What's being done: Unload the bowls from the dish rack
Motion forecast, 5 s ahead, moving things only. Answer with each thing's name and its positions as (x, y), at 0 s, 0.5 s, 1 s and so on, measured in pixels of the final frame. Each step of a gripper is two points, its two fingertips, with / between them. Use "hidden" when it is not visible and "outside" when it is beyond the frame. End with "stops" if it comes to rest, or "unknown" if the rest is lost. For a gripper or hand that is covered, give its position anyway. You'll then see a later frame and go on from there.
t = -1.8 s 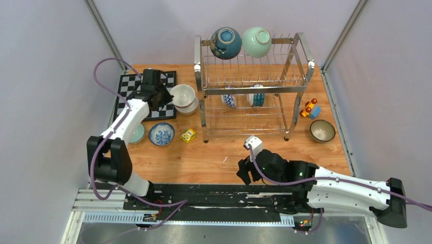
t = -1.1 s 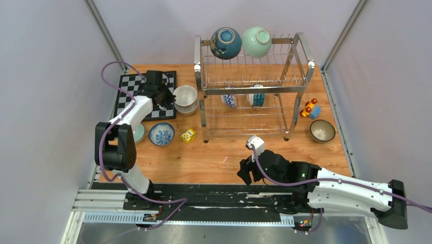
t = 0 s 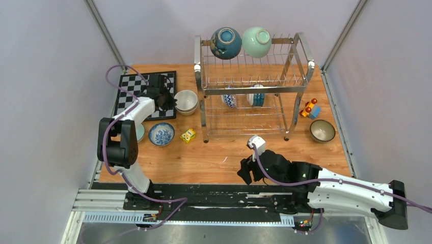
robot's left gripper: (175, 104)/(175, 104) (175, 105)/(176, 104) (175, 106)/(178, 104) (167, 101)/(178, 95) (156, 127)/(172, 119) (161, 135)/(177, 128) (165, 138)/(179, 132) (167, 141)/(181, 135) stops
robot's right gripper: (238, 172)/(249, 163) (238, 172)/(249, 163) (238, 172)/(249, 163) (239, 168)/(250, 158) (244, 142)/(257, 135) (234, 131)/(244, 127) (229, 117)/(237, 115) (230, 106)/(238, 104) (227, 101)/(231, 100) (227, 100)/(229, 99) (226, 97)/(227, 97)

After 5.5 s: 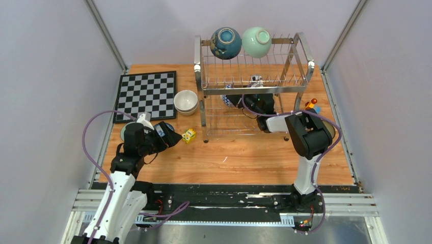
blue zigzag bowl with red patterned interior: (227, 96) (225, 96) (222, 97) (220, 97) (222, 104) (223, 114) (226, 128) (231, 151) (230, 160) (230, 162) (223, 175)
robot's left gripper: (168, 142)/(181, 136) (168, 142)/(181, 136) (168, 142)/(181, 136) (167, 142)/(181, 136) (167, 142)/(180, 135) (167, 143)/(180, 137) (167, 142)/(180, 135) (159, 139)/(173, 129) (171, 141)/(188, 138) (176, 155)/(194, 156) (183, 153)/(202, 158)
robot's right gripper: (226, 95)/(226, 95) (224, 94)/(224, 94) (222, 95)/(222, 95) (221, 95)/(222, 95) (224, 101)/(224, 101) (226, 113)/(226, 113) (230, 127)/(230, 127) (236, 153)/(236, 152) (230, 175)/(230, 175) (225, 174)/(225, 174) (221, 189)/(221, 189)

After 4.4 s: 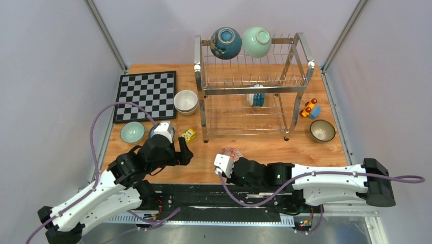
blue zigzag bowl with red patterned interior: (231, 161) (223, 173) (220, 179) (218, 182) (217, 183) (216, 183) (216, 183) (212, 174) (208, 169) stops
robot's left gripper: (174, 153)/(192, 154) (182, 154)/(201, 158) (193, 158)/(210, 170) (199, 166)/(212, 178) (204, 170)/(212, 177) (206, 173)/(210, 175) (208, 174)/(208, 174) (201, 168)/(201, 168) (197, 165)/(198, 165) stops
robot's right gripper: (225, 173)/(225, 173) (221, 188)/(221, 187) (224, 194)/(224, 194) (224, 196)/(224, 195) (222, 196)/(222, 196) (222, 196)/(222, 196) (223, 198)/(220, 194) (218, 198)/(219, 174) (218, 165)/(232, 156) (215, 166)/(222, 163) (220, 162)/(220, 162)

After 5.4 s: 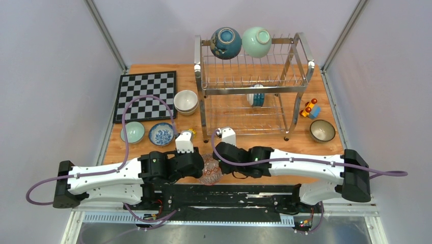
blue zigzag bowl with red patterned interior: (208, 169) (209, 167) (210, 166) (210, 166) (208, 163) (195, 152) (173, 136) (166, 128) (163, 128) (162, 131) (162, 132)
robot's left gripper: (195, 164)/(202, 164) (195, 165)/(201, 165) (197, 165)/(199, 165) (198, 165)/(198, 165) (198, 166)/(198, 166) (181, 150)/(182, 150) (158, 140)/(158, 140) (154, 135)/(154, 135) (154, 135)/(154, 135) (152, 139)/(152, 139) (153, 138)/(154, 137)
robot's right gripper: (220, 164)/(220, 164) (221, 162)/(221, 162) (222, 163)/(222, 163) (222, 163)/(222, 163) (212, 166)/(225, 162) (225, 166)/(235, 158) (232, 172)/(239, 163) stops

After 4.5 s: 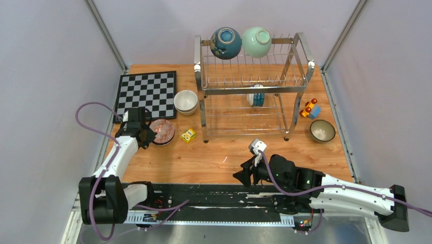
robot's left gripper: (152, 138)/(152, 138) (153, 138)/(154, 137) (152, 139)/(155, 136) (149, 142)/(153, 139) (147, 139)/(150, 137) (149, 139)/(150, 138) (149, 135)/(152, 134) (151, 142)/(154, 139) (152, 142)/(155, 140) (153, 141)/(155, 140) (159, 135)/(161, 133)

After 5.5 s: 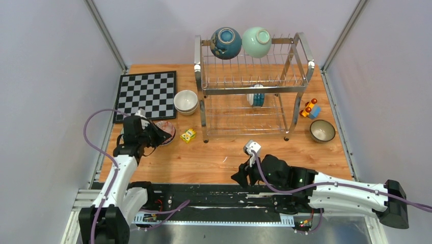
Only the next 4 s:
robot's left gripper: (171, 135)/(171, 135) (173, 139)/(173, 139) (173, 138)/(173, 138) (159, 127)/(161, 126) (146, 143)/(151, 139) (149, 146)/(152, 142) (146, 141)/(151, 136) (148, 139)/(152, 136) (151, 139)/(152, 139)

